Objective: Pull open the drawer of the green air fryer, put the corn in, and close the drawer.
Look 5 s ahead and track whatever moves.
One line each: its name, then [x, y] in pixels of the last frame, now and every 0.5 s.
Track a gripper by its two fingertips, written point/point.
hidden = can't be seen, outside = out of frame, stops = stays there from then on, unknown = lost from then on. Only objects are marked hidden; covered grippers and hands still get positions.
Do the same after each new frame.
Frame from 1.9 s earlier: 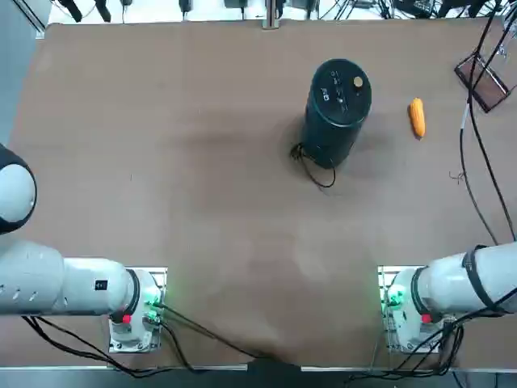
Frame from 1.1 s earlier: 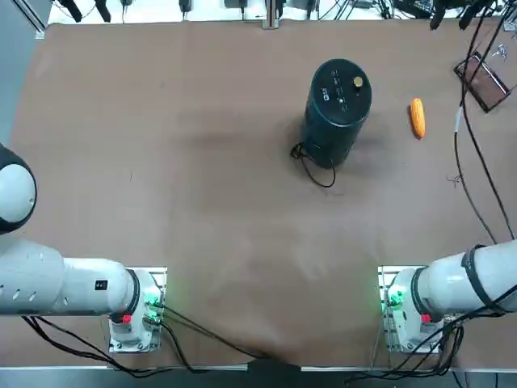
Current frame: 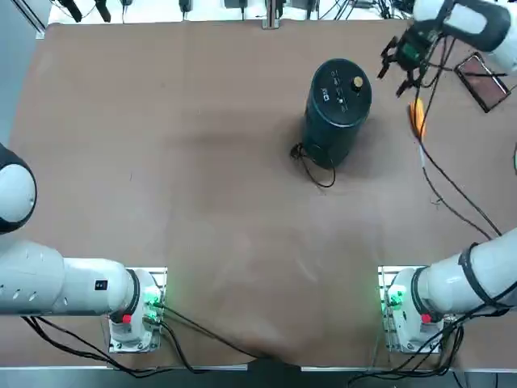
green air fryer drawer: [348, 132] [348, 132] [348, 132] [348, 132] [348, 132] [348, 132] [348, 132] [353, 130] [357, 128] [363, 127] [366, 126]
right gripper: [380, 77]/[398, 95] [369, 84]/[380, 107] [368, 87]/[378, 111] [366, 91]/[375, 116] [364, 93]/[372, 119] [363, 96]/[370, 118] [366, 103]/[369, 112] [370, 102]/[374, 111] [375, 101]/[379, 109] [380, 99]/[385, 108] [383, 95]/[389, 108]

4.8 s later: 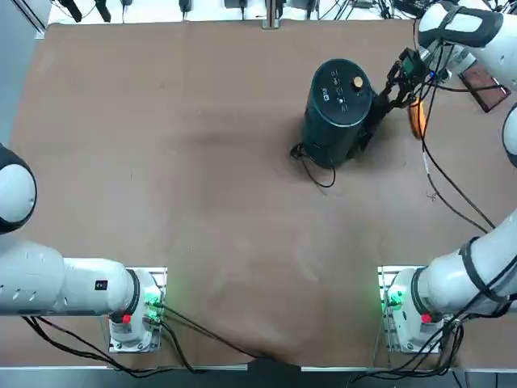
yellow corn cob: [418, 117] [418, 117] [418, 117] [418, 117] [418, 117] [418, 117] [418, 117] [417, 117] [417, 110] [412, 89] [390, 81]
right gripper: [383, 98]/[388, 107] [382, 92]/[390, 109] [385, 86]/[395, 108] [396, 83]/[411, 102] [408, 91]/[427, 103] [413, 103]/[433, 109] [413, 110]/[434, 113] [410, 113]/[428, 114] [409, 107]/[424, 106] [403, 83]/[419, 82] [383, 72]/[398, 75]

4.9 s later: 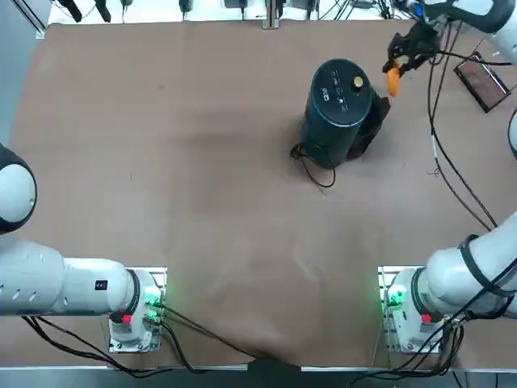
yellow corn cob: [393, 78] [382, 90] [370, 102] [364, 118] stops
right gripper: [385, 70]/[401, 73] [376, 77]/[390, 83] [366, 84]/[379, 93] [365, 82]/[383, 96] [378, 83]/[396, 97] [388, 84]/[405, 101] [390, 88]/[403, 108] [389, 91]/[399, 112] [386, 92]/[396, 114] [384, 94]/[393, 115] [380, 95]/[389, 116]

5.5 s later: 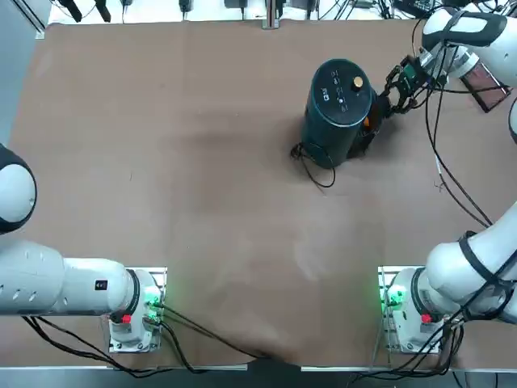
right gripper: [382, 98]/[388, 112] [382, 100]/[386, 110] [380, 98]/[385, 108] [376, 98]/[380, 108] stops

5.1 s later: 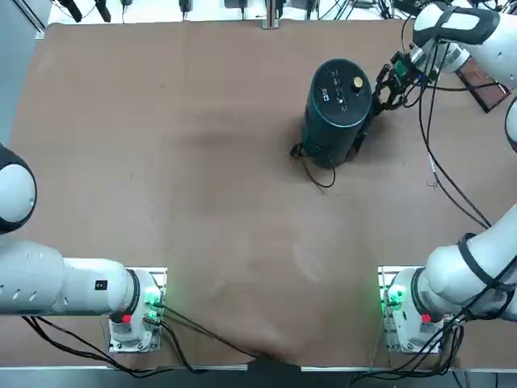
right gripper: [373, 100]/[377, 111] [372, 100]/[376, 112] [368, 99]/[373, 114] [364, 96]/[369, 116] [363, 95]/[368, 116] [362, 88]/[369, 112] [368, 76]/[378, 100] [383, 59]/[399, 80] [406, 38]/[428, 52] [426, 22]/[452, 27] [434, 15]/[462, 17]

